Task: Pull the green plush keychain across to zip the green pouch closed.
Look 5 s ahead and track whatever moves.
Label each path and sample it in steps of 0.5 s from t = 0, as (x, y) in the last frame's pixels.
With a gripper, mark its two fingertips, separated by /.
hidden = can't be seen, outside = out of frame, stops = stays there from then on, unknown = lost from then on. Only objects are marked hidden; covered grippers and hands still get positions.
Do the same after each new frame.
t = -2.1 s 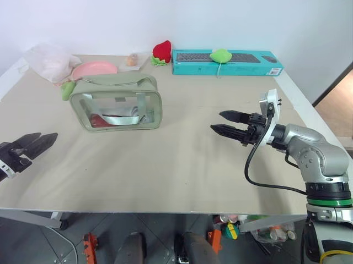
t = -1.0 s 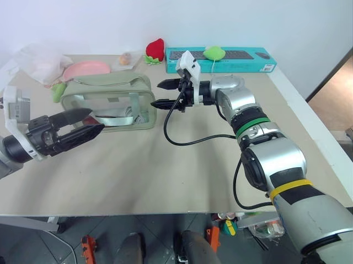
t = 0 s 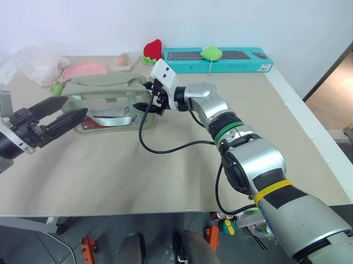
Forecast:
green pouch with clear window: (106, 103) (106, 103) (106, 103) (107, 103) (120, 108) (142, 117) (159, 126) (159, 131) (160, 136) stops
green plush keychain: (56, 92) (56, 92) (56, 92) (57, 92) (71, 99) (96, 111) (136, 132) (136, 137) (137, 141) (137, 139) (136, 137)
left gripper: (68, 97)/(88, 109) (65, 90)/(84, 101) (67, 90)/(86, 101) (69, 91)/(87, 101) (65, 92)/(84, 100) (60, 94)/(78, 99) (59, 97)/(75, 101) (76, 111)/(90, 122) (94, 125)/(106, 142) (102, 129)/(113, 147) (111, 134)/(121, 152)
right gripper: (142, 84)/(132, 105) (146, 90)/(136, 109) (151, 89)/(139, 103) (147, 91)/(137, 100) (159, 98)/(151, 104) (183, 108)/(177, 115) (202, 115)/(197, 121) (202, 121)/(198, 126) (202, 127)/(199, 130) stops

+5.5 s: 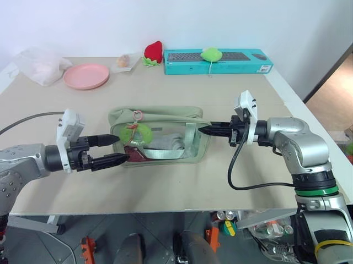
green plush keychain: (136, 134) (139, 135) (143, 135) (145, 135) (145, 116) (146, 97) (142, 102) (143, 106) (143, 106) (144, 107) (146, 108)
left gripper: (120, 139)/(130, 157) (125, 137)/(134, 151) (131, 138)/(136, 145) (135, 137)/(138, 139) (135, 119)/(138, 120) (135, 100)/(138, 102) (129, 103)/(136, 108) (115, 114)/(123, 126) (93, 131)/(103, 142) (102, 133)/(110, 141) (113, 134)/(119, 138)
right gripper: (201, 126)/(197, 129) (201, 126)/(197, 129) (201, 126)/(197, 130) (201, 127)/(197, 130) (201, 126)/(197, 130) (201, 126)/(197, 129) (201, 126)/(197, 129) (200, 126)/(197, 129) (200, 125)/(196, 129) (207, 117)/(202, 125) (216, 106)/(211, 119)

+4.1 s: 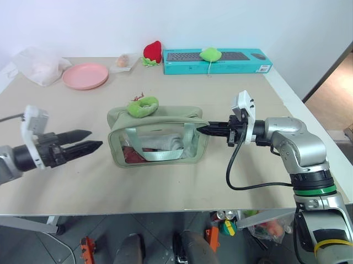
green pouch with clear window: (158, 135) (159, 136) (160, 136) (163, 136) (165, 136) (166, 136) stops
green plush keychain: (143, 106) (144, 107) (146, 109) (148, 109) (151, 111) (151, 112) (151, 113) (150, 115) (165, 110) (204, 104) (234, 139)
left gripper: (92, 133)/(103, 142) (104, 133)/(112, 140) (116, 134)/(121, 138) (124, 135)/(127, 136) (126, 136)/(129, 137) (126, 137)/(129, 138) (126, 136)/(129, 138) (126, 136)/(129, 138) (127, 136)/(130, 138) (128, 137)/(132, 138) (130, 140)/(133, 141)
right gripper: (200, 125)/(196, 129) (209, 115)/(204, 124) (218, 104)/(212, 118) (207, 94)/(201, 114) (176, 91)/(174, 115) (163, 93)/(164, 114) (153, 95)/(154, 115) (152, 102)/(153, 117) (168, 97)/(166, 104) (207, 90)/(205, 95) (235, 130)/(234, 133)

